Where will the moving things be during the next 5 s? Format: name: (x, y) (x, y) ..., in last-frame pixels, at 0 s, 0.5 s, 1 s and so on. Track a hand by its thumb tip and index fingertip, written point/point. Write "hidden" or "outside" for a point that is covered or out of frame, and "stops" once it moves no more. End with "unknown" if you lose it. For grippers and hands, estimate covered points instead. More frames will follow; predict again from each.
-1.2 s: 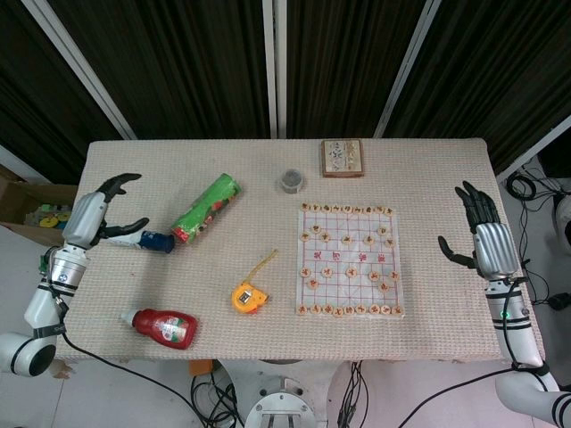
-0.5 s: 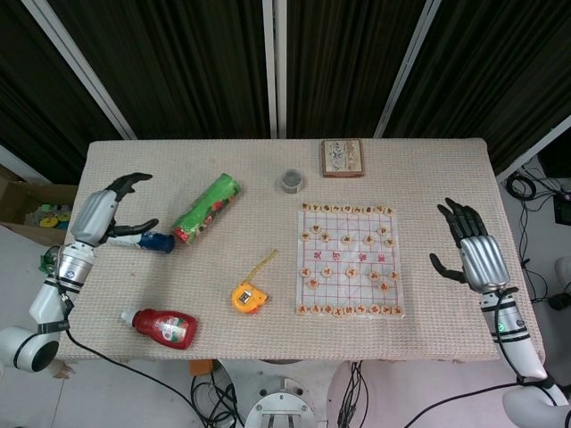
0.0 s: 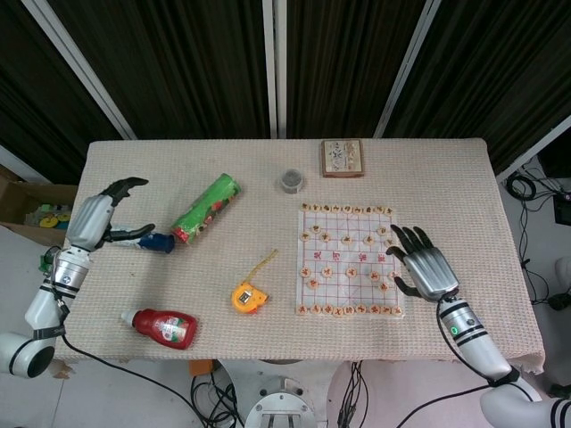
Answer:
left robot hand: (153, 226)/(148, 181) (154, 228)/(149, 184) (151, 229)/(145, 186) (150, 230)/(144, 187) (149, 230)/(144, 187) (148, 230)/(143, 188) (145, 230)/(139, 188) (144, 230)/(138, 189) (144, 231)/(137, 189) (144, 234)/(135, 188) (80, 284)/(59, 234)
right robot hand: (395, 278)/(387, 252) (368, 284)/(361, 262) (359, 282)/(353, 263) (355, 281)/(350, 264) (352, 280)/(349, 265) (352, 279)/(349, 266) (352, 273)/(349, 260) (351, 270)/(346, 250) (379, 261)/(376, 228) (426, 248)/(428, 199) outside

